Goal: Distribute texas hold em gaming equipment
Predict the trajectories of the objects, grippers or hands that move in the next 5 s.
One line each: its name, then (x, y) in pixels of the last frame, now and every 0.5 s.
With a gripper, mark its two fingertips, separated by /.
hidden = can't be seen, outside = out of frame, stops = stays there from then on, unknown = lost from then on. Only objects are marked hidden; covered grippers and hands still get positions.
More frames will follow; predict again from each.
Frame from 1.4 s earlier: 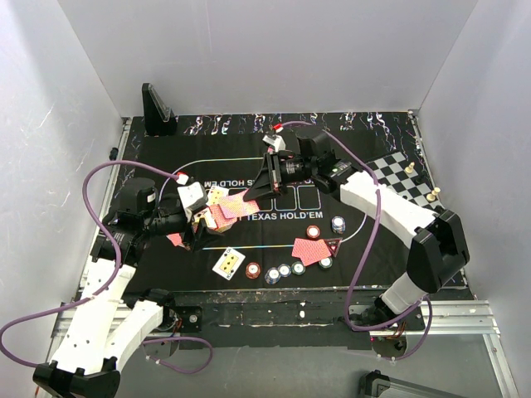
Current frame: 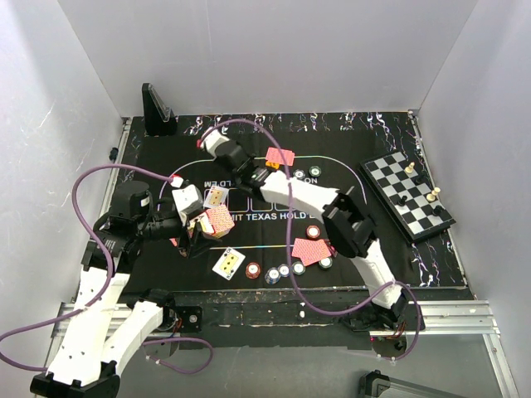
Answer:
red playing card box with deck: (211, 222) (210, 223) (210, 224) (209, 223) (208, 224) (207, 223) (210, 222) (214, 216) (215, 210) stops
red-backed card with yellow face: hidden hidden hidden hidden hidden hidden (220, 221) (222, 214) (223, 208) (225, 205) (228, 203)
robot's left gripper: (215, 222)/(222, 241) (215, 224)/(221, 243) (214, 224)/(221, 243) (213, 223)/(220, 242) (212, 223)/(219, 242) (210, 220)/(218, 240) (213, 223)/(220, 242) (216, 215)/(223, 233) (217, 207)/(224, 225) stops
robot's right gripper: (241, 152)/(241, 152) (237, 169)/(237, 169) (235, 190)/(235, 190) (235, 197)/(235, 197) (229, 208)/(236, 198) (237, 210)/(250, 198) (255, 181)/(274, 180) (228, 201)/(238, 206) (216, 207)/(228, 212) (217, 206)/(223, 210) (230, 199)/(233, 202)

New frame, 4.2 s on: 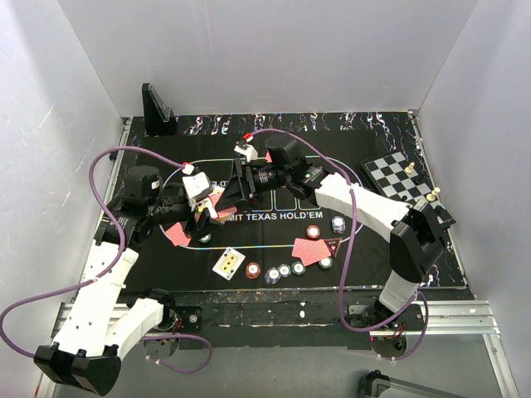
red playing card box with deck: (216, 208) (215, 210) (214, 211) (213, 211) (213, 214) stops
red-backed card with yellow face: (223, 206) (225, 204) (232, 201) (250, 189) (268, 170) hidden (261, 182) (263, 194) (263, 199) stops
robot's left gripper: (217, 207)/(224, 225) (216, 208)/(224, 226) (216, 209)/(224, 227) (216, 209)/(223, 227) (215, 211)/(223, 230) (214, 215)/(221, 235) stops
robot's right gripper: (217, 207)/(226, 212) (221, 205)/(226, 209) (233, 198)/(234, 199) (257, 187)/(257, 187) (271, 153)/(271, 153) (260, 171)/(260, 171) (258, 180)/(258, 180) (262, 196)/(262, 196) (259, 205)/(261, 203) (251, 214)/(258, 204) (253, 210)/(264, 201)

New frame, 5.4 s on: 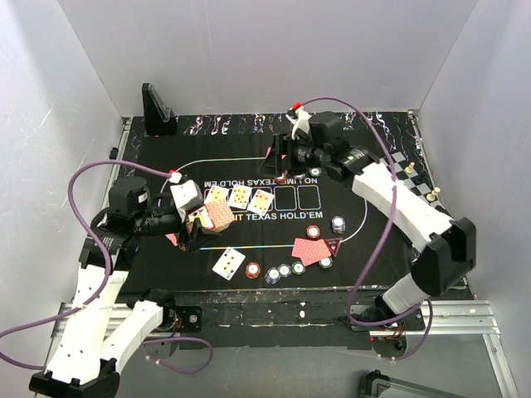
red-backed playing card: (219, 213) (224, 208) (225, 206) (230, 205) (236, 204) (256, 194) (282, 182) (291, 192) (287, 197) (282, 202) (281, 203)
robot's right gripper: (257, 172)/(273, 170) (240, 197)/(251, 200) (221, 205)/(237, 209) (222, 205)/(229, 208) (237, 198)/(240, 200) (263, 183)/(264, 183) (287, 176)/(287, 176) (296, 187)/(296, 187) (294, 197)/(294, 197) (284, 196)/(287, 195) (281, 193)/(290, 186)

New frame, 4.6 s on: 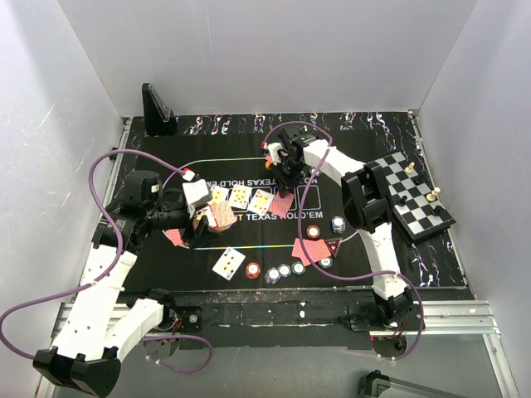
red-backed playing card: (222, 214) (222, 214) (222, 214) (222, 211) (224, 206) (229, 203) (237, 199) (266, 185) (301, 184) (312, 196) (311, 198)
robot's left gripper: (217, 216)/(223, 235) (217, 216)/(223, 235) (217, 216)/(223, 235) (218, 212)/(225, 230) (220, 206)/(226, 224) (219, 207)/(226, 225) (219, 207)/(226, 224) (219, 206)/(226, 225) (221, 211)/(227, 230) (220, 214)/(226, 233) (220, 215)/(225, 234)
robot's right gripper: (281, 196)/(285, 194) (283, 191)/(292, 185) (269, 172)/(288, 168) (234, 188)/(249, 189) (217, 203)/(231, 207) (224, 202)/(233, 207) (238, 199)/(240, 200) (275, 176)/(275, 176) (312, 175)/(312, 175) (316, 194)/(316, 194) (314, 193)/(314, 193)

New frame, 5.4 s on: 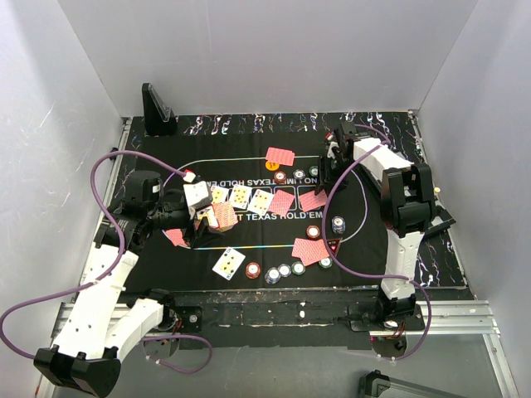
red playing card box with deck: (216, 216) (217, 216) (217, 213) (218, 211) (218, 209) (218, 209) (216, 209) (216, 208) (214, 206) (213, 205) (224, 227)
robot's left gripper: (220, 216)/(225, 235) (221, 216)/(226, 235) (221, 213)/(227, 232) (221, 212)/(227, 230) (221, 210)/(227, 228) (220, 210)/(227, 227) (220, 209)/(227, 227) (221, 209)/(227, 227) (221, 205)/(227, 224) (219, 202)/(226, 220) (209, 189)/(225, 215)
robot's right gripper: (315, 194)/(326, 196) (318, 182)/(333, 184) (256, 213)/(269, 207) (243, 214)/(254, 209) (231, 220)/(241, 215) (226, 219)/(235, 214) (249, 215)/(267, 208) (228, 198)/(240, 200) (213, 208)/(223, 213) (214, 208)/(215, 209) (234, 223)/(235, 224)

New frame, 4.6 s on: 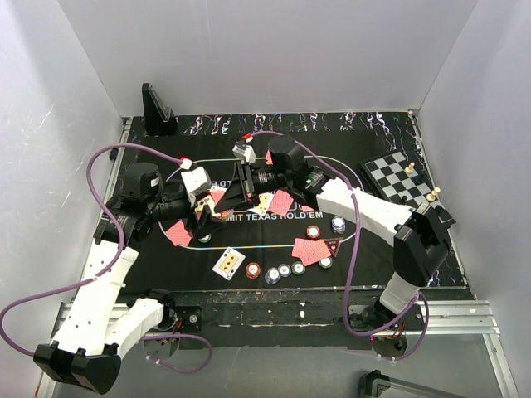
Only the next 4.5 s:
red playing card box with deck: (213, 205) (227, 234) (230, 261) stops
robot's left gripper: (217, 201)/(227, 224) (205, 186)/(223, 208) (179, 188)/(204, 196) (167, 190)/(193, 193) (161, 198)/(188, 196) (167, 204)/(193, 206) (168, 204)/(193, 203) (165, 194)/(190, 192) (164, 190)/(189, 190) (169, 190)/(193, 192)
robot's right gripper: (217, 209)/(218, 211) (235, 231)/(237, 231) (235, 256)/(238, 256) (234, 256)/(244, 254) (239, 242)/(256, 234) (323, 203)/(345, 204) (380, 195)/(407, 204) (382, 194)/(408, 204) (380, 192)/(406, 202) (370, 192)/(396, 198)

